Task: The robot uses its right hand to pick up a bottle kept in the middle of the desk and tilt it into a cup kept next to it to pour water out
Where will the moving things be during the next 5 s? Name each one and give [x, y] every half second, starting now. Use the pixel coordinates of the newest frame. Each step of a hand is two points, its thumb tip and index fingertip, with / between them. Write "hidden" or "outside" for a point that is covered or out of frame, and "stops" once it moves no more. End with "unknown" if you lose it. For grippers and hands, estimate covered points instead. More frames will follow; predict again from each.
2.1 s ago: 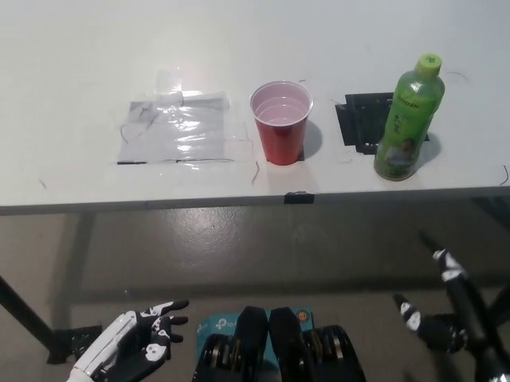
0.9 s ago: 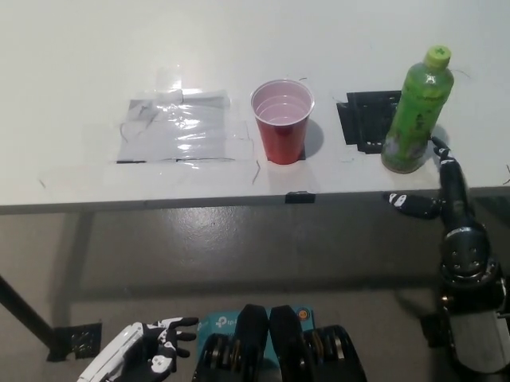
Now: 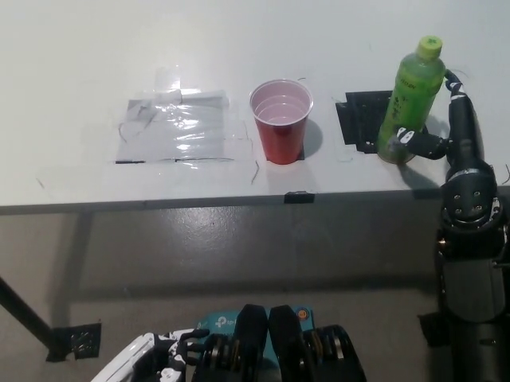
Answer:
green tea bottle: [410, 104] [404, 103] [410, 103] [411, 96] [409, 95] [401, 99] [401, 80] [406, 70] [381, 95] [341, 98] [346, 82]
left robot hand: [183, 340]/[210, 332] [192, 347]/[218, 337] [195, 355]/[221, 347] [198, 356]/[223, 348] [200, 358]/[225, 350] [202, 359]/[226, 351] [203, 360]/[227, 353] [195, 355]/[221, 347] [193, 353]/[218, 345] [192, 352]/[218, 344] [191, 350]/[217, 341]
right robot hand: [392, 136]/[445, 72] [381, 138]/[430, 76] [385, 143]/[430, 93] [385, 129]/[434, 83] [384, 125]/[433, 79] [378, 111]/[435, 71] [379, 75]/[435, 65] [382, 72]/[438, 47] [365, 115]/[395, 64] [332, 123]/[340, 67] [346, 108]/[340, 53]

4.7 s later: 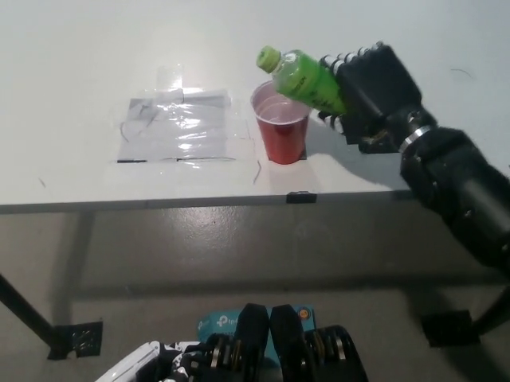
green tea bottle: [328, 91] [358, 76] [351, 66] [358, 56] [358, 77] [358, 75] [355, 67] [361, 58] [374, 66] [384, 87] [383, 111]
left robot hand: [192, 351]/[218, 343] [191, 350]/[216, 340] [189, 347]/[215, 338] [188, 347]/[215, 337] [187, 345]/[214, 336] [187, 348]/[213, 339] [189, 355]/[215, 346] [191, 361]/[217, 353] [193, 365]/[218, 357] stops
right robot hand: [320, 115]/[321, 60] [363, 104]/[352, 47] [357, 89]/[343, 38] [369, 77]/[350, 28] [371, 93]/[347, 54] [371, 90]/[347, 52] [359, 86]/[349, 37] [347, 80]/[370, 25] [351, 86]/[396, 33] [361, 104]/[411, 52] [360, 134]/[409, 74]

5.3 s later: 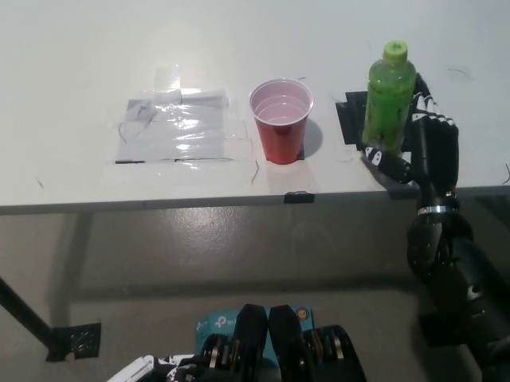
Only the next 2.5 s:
left robot hand: [193, 368]/[218, 360] [191, 369]/[216, 361] [185, 372]/[210, 363] [180, 370]/[207, 361] [172, 361]/[199, 352] [174, 353]/[201, 343]
right robot hand: [359, 146]/[417, 74] [359, 147]/[416, 78] [393, 180]/[454, 114] [379, 263]/[442, 185] [358, 322]/[389, 248] [351, 325]/[379, 248]

